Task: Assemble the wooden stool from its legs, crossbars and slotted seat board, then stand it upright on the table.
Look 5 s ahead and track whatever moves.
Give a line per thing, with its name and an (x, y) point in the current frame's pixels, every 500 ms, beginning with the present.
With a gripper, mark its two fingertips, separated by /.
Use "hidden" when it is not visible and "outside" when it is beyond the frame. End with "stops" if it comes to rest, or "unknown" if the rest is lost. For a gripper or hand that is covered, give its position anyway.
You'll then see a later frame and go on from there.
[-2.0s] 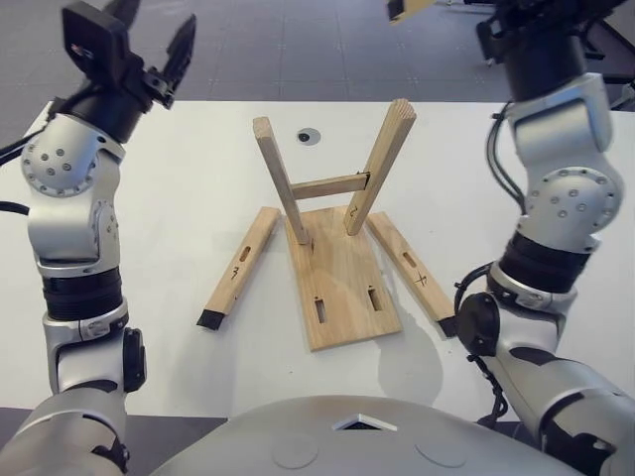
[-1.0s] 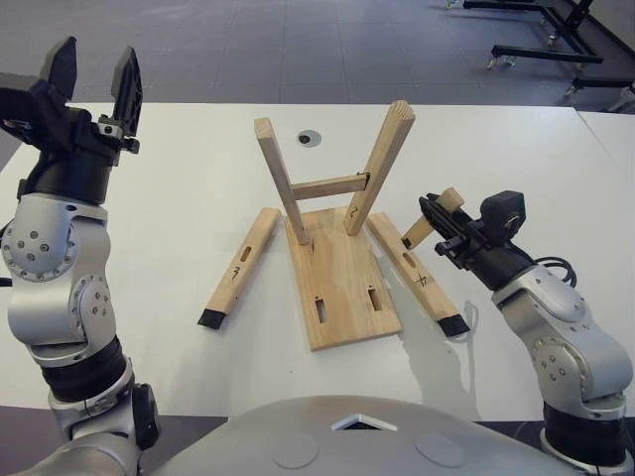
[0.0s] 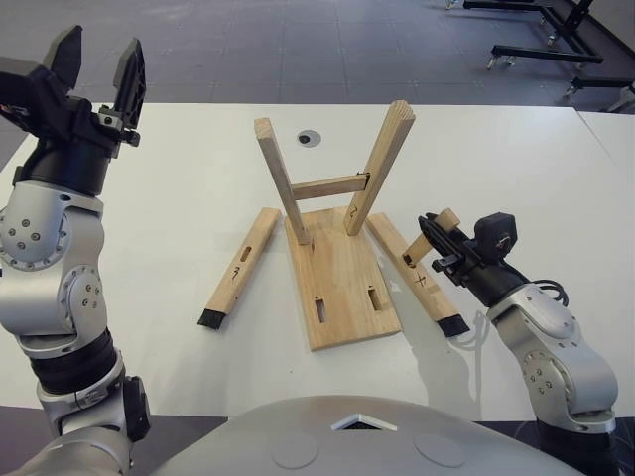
short wooden crossbar: (431, 238) (430, 240) (446, 209) (450, 205) (451, 202) (449, 203) (447, 203) (441, 201) (430, 196) (445, 193) (446, 192)
wooden leg marked 4: (416, 273) (418, 274) (435, 244) (433, 240) (432, 236) (431, 235) (429, 233) (428, 229) (426, 223) stops
left gripper: (79, 25)/(137, 38) (88, 27)/(145, 40) (103, 30)/(157, 43) (107, 37)/(159, 47) (112, 45)/(162, 53) (119, 53)/(168, 60) (127, 61)/(174, 68) (135, 65)/(181, 72) (144, 65)/(188, 72) (147, 67)/(191, 76) (139, 68)/(185, 76)
right gripper: (419, 217)/(433, 213) (417, 221)/(431, 216) (437, 191)/(449, 187) (443, 175)/(467, 169) (447, 158)/(480, 152) (447, 142)/(485, 136) (447, 127)/(490, 120) (437, 119)/(481, 112) (413, 126)/(452, 116) (447, 111)/(490, 108) (444, 153)/(483, 151)

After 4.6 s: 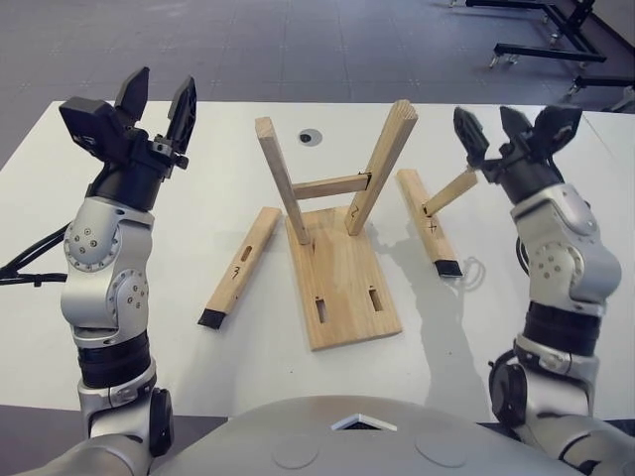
short wooden crossbar: (449, 192) (445, 192) (441, 192) hidden (456, 20) (428, 56) (387, 104) (373, 110) (345, 140) (316, 171) (344, 236)
wooden leg marked 4: (429, 222) (426, 222) (423, 222) (487, 96) (411, 52) (297, 105) (248, 139) (241, 142) (236, 164) (231, 185) (261, 238)
left gripper: (147, 67)/(192, 76) (137, 69)/(183, 76) (128, 70)/(175, 76) (137, 28)/(173, 31) (222, 40)/(233, 79) (272, 61)/(267, 106) (269, 54)/(259, 74) (258, 64)/(249, 85) (250, 97)/(248, 122) (241, 130)/(248, 159) (281, 193)/(284, 227)
right gripper: (456, 107)/(501, 106) (441, 165)/(478, 162) (426, 223)/(456, 218) (483, 101)/(512, 96) (423, 106)/(447, 83) (342, 200)/(360, 162) (324, 235)/(339, 195) (336, 221)/(352, 184) (416, 154)/(436, 125) (495, 87)/(520, 66) (479, 60)/(514, 51)

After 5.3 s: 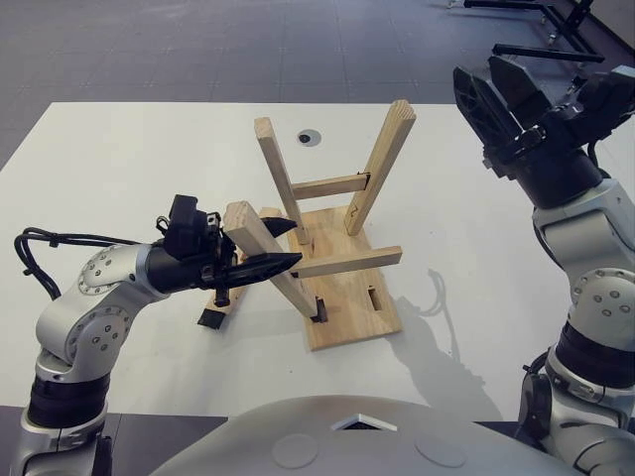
short wooden crossbar: (346, 262) (352, 262) (355, 264) (360, 265) (364, 267) (347, 251) (323, 236) stops
wooden leg marked 4: (277, 263) (283, 264) (286, 263) (292, 264) (294, 261) (281, 247) (260, 229) (265, 220) stops
slotted wooden seat board: (340, 275) (343, 275) (343, 275) (345, 274) (349, 267) (340, 246) (321, 237) (321, 233) stops
plain wooden leg: (282, 181) (282, 181) (282, 181) (283, 181) (299, 172) (299, 149) (281, 140) (287, 134) stops
wooden leg marked 2: (379, 168) (379, 168) (379, 168) (381, 167) (395, 164) (390, 149) (370, 141) (376, 139) stops
short wooden crossbar: (329, 185) (329, 185) (329, 185) (331, 185) (345, 179) (343, 160) (324, 153) (330, 148) stops
left gripper: (297, 224)/(303, 256) (303, 225)/(310, 257) (308, 224)/(314, 256) (315, 227)/(321, 258) (323, 234)/(328, 269) (307, 225)/(311, 260) (282, 200)/(286, 235) (283, 173)/(293, 218) (241, 90)/(272, 148) (211, 202)/(253, 223) (211, 269)/(254, 276)
right gripper: (456, 67)/(490, 57) (443, 79)/(476, 68) (432, 104)/(464, 90) (426, 108)/(459, 97) (422, 105)/(456, 93) (416, 107)/(450, 96) (414, 108)/(449, 96) (415, 107)/(450, 96) (426, 106)/(459, 98) (411, 96)/(442, 79) (395, 104)/(424, 82)

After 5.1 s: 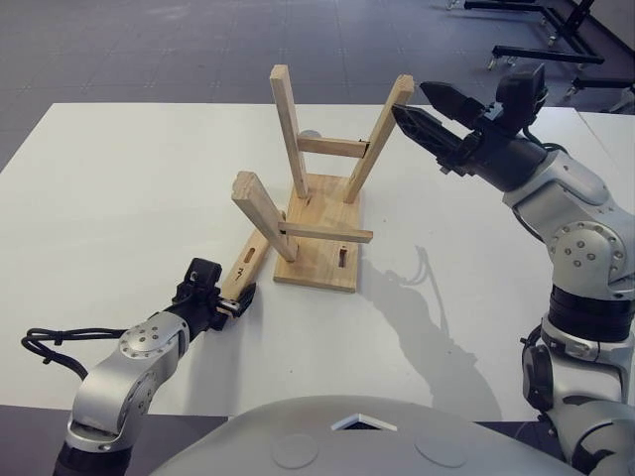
short wooden crossbar: (325, 232) (325, 232) (325, 232) (325, 232) (326, 233) (327, 234) (327, 235) (327, 235) (321, 234) (312, 230) (309, 229)
wooden leg marked 4: (265, 217) (265, 217) (265, 217) (264, 217) (265, 219) (265, 221) (266, 222) (264, 222) (258, 218) (252, 213) (249, 212)
wooden leg marked 3: (244, 268) (240, 259) (232, 189) (277, 51) (323, 56) (370, 61) (428, 83) (463, 171) (416, 229) (405, 238) (399, 235)
left gripper: (212, 277)/(255, 284) (217, 271)/(247, 275) (210, 206)/(239, 211) (238, 65)/(265, 85) (225, 50)/(245, 72) (211, 34)/(225, 58) (190, 32)/(200, 55) (161, 74)/(171, 87) (164, 89)/(170, 95) (172, 89)/(177, 95) (185, 94)/(191, 102)
right gripper: (392, 106)/(421, 84) (394, 106)/(422, 84) (392, 95)/(413, 75) (365, 65)/(354, 42) (387, 50)/(392, 31) (409, 35)/(431, 19) (440, 52)/(468, 33) (453, 176)/(457, 142) (405, 239)/(407, 206) (394, 247)/(398, 216) (386, 244)/(390, 213)

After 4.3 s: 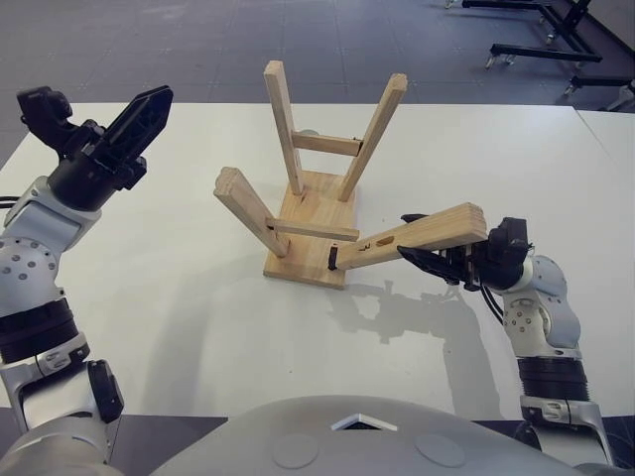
short wooden crossbar: (313, 230) (310, 229) (308, 228) (306, 227) (306, 227) (300, 223) (296, 220) (297, 220) (297, 220) (296, 219) (290, 214)
wooden leg marked 4: (253, 213) (250, 212) (247, 211) (245, 210) (245, 210) (241, 209) (237, 207) (239, 207) (238, 206) (237, 205) (232, 198)
wooden leg marked 3: (408, 239) (401, 236) (395, 233) (390, 230) (388, 227) (375, 220) (365, 215) (368, 220) (369, 214) (369, 224) (362, 225)
slotted wooden seat board: (313, 228) (310, 227) (308, 227) (307, 226) (307, 226) (302, 223) (299, 221) (300, 221) (300, 221) (300, 220) (295, 217)
plain wooden leg: (285, 128) (282, 127) (280, 127) (278, 126) (278, 126) (271, 125) (265, 125) (267, 124) (266, 123) stops
wooden leg marked 2: (372, 138) (370, 137) (367, 136) (365, 135) (364, 136) (356, 133) (349, 131) stops
short wooden crossbar: (326, 144) (324, 143) (321, 142) (319, 142) (319, 142) (312, 140) (306, 139) (308, 138) (307, 137) stops
left gripper: (167, 86)/(172, 92) (180, 92)/(185, 99) (193, 98)/(199, 106) (209, 107)/(217, 117) (237, 132)/(249, 148) (239, 131)/(250, 147) (240, 130)/(250, 147) (244, 130)/(253, 148) (243, 130)/(252, 147) (242, 128)/(250, 145) (231, 94)/(238, 111)
right gripper: (397, 248)/(401, 217) (389, 245)/(393, 214) (382, 242)/(386, 212) (375, 240)/(379, 209) (372, 238)/(376, 206) (360, 230)/(364, 199) (351, 223)/(355, 193) (354, 226)/(361, 182) (395, 180)/(408, 124) (417, 161)/(430, 106) (397, 177)/(410, 123)

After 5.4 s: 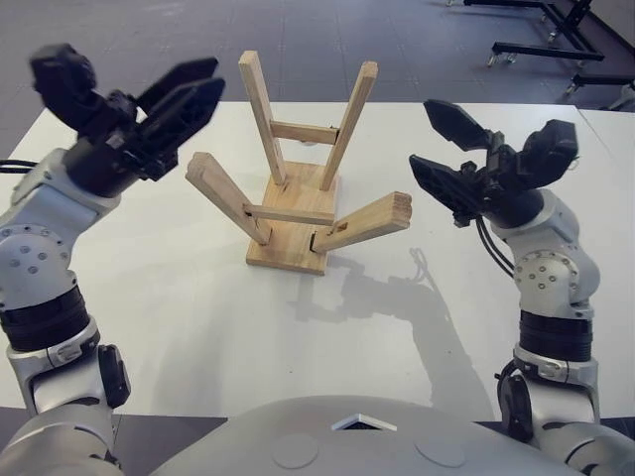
wooden leg marked 3: (361, 224) (361, 224) (361, 224) (361, 225) (360, 225) (360, 225) (360, 225) (357, 226) (352, 223) (351, 215) (356, 208)
wooden leg marked 2: (348, 127) (348, 127) (348, 127) (348, 127) (348, 127) (348, 127) (348, 127) (347, 127) (344, 125) (340, 122) (338, 118)
left gripper: (217, 60)/(224, 81) (246, 124)/(252, 152) (266, 169)/(277, 196) (282, 204)/(300, 221) (298, 238)/(323, 247) (289, 237)/(318, 242) (281, 234)/(313, 236) (278, 225)/(312, 227) (280, 221)/(313, 224) (285, 218)/(318, 221) (288, 215)/(321, 220)
right gripper: (410, 156)/(425, 101) (398, 179)/(413, 125) (390, 186)/(404, 133) (384, 183)/(398, 129) (377, 179)/(392, 125) (374, 178)/(388, 126) (369, 176)/(384, 126) (361, 175)/(378, 122) (355, 171)/(375, 117) (354, 151)/(382, 101) (384, 109)/(407, 65)

